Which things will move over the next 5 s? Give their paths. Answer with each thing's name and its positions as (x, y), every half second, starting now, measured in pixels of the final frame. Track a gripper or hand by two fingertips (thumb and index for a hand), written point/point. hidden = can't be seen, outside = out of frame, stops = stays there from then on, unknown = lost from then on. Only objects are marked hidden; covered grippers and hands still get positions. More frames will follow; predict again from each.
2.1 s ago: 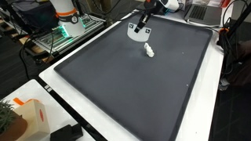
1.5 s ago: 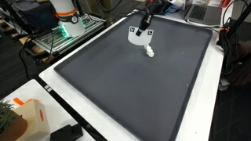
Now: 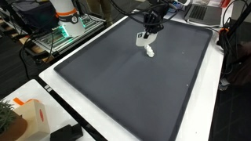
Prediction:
white plastic scraper with markers: (146, 39) (147, 40) (146, 42) (144, 43) (144, 38) (145, 33) (145, 27) (145, 21) (144, 15) (142, 13) hidden
gripper: (145, 38)/(145, 38) (146, 40)/(146, 39) (148, 42)/(147, 42) (142, 43)/(142, 43) (136, 45)/(136, 45) (143, 36)/(142, 36) (146, 25)/(145, 24) (145, 22)/(145, 22) (142, 13)/(141, 13) (141, 14)/(140, 13) (144, 14)/(139, 9)

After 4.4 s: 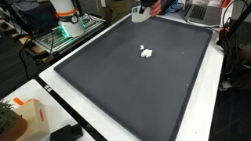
gripper: (140, 13)/(140, 13) (144, 14)/(140, 9) (141, 17)/(136, 9) (129, 22)/(129, 18) (131, 21)/(133, 16) (129, 21)/(135, 14) (123, 25)/(131, 18) (126, 25)/(134, 17) (131, 33)/(138, 25) (133, 40)/(139, 32) (136, 39)/(143, 31)

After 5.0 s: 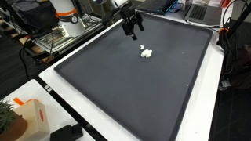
gripper: (136, 39)/(143, 31) (140, 39)/(146, 30) (142, 40)/(148, 31) (143, 42)/(150, 33) (146, 42)/(152, 33) (147, 45)/(154, 36) (145, 49)/(152, 40) (146, 42)/(153, 33) (143, 38)/(151, 29) (145, 38)/(153, 28) (147, 37)/(155, 28)

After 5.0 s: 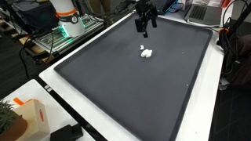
gripper: (147, 37)/(155, 28) (146, 38)/(155, 29) (143, 37)/(152, 28) (142, 37)/(152, 28) (145, 35)/(155, 27) (146, 39)/(157, 30) (147, 39)/(158, 31) (148, 40)/(159, 32) (150, 48)/(161, 40) (149, 50)/(160, 43) (148, 51)/(159, 44)

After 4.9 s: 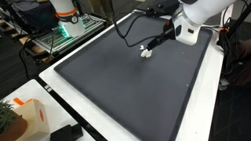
gripper: (148, 50)/(159, 43) (148, 53)/(159, 46) (147, 55)/(158, 48) (147, 55)/(157, 49) (146, 56)/(156, 49) (149, 53)/(160, 46) (155, 39)/(167, 32) (154, 29)/(167, 21) (152, 28)/(165, 20) (153, 31)/(166, 23) (141, 33)/(154, 25)

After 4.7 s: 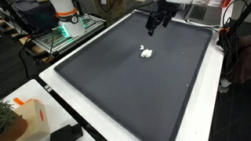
white plastic scraper with markers: hidden hidden hidden hidden hidden (127, 8) (127, 11) (127, 9) (127, 8) (127, 8) (122, 15)
human hand: outside outside outside outside outside (131, 16)/(125, 12) (132, 22)/(125, 16) (134, 21)/(126, 16) (134, 20)/(126, 15) outside outside
gripper: (150, 35)/(163, 27) (139, 31)/(153, 23) (139, 31)/(152, 23) (125, 25)/(138, 17) (121, 19)/(133, 9) (120, 13)/(133, 4) (119, 10)/(131, 0) (122, 9)/(128, 5) (124, 7)/(125, 7) (124, 7)/(125, 7) (122, 11)/(123, 11)

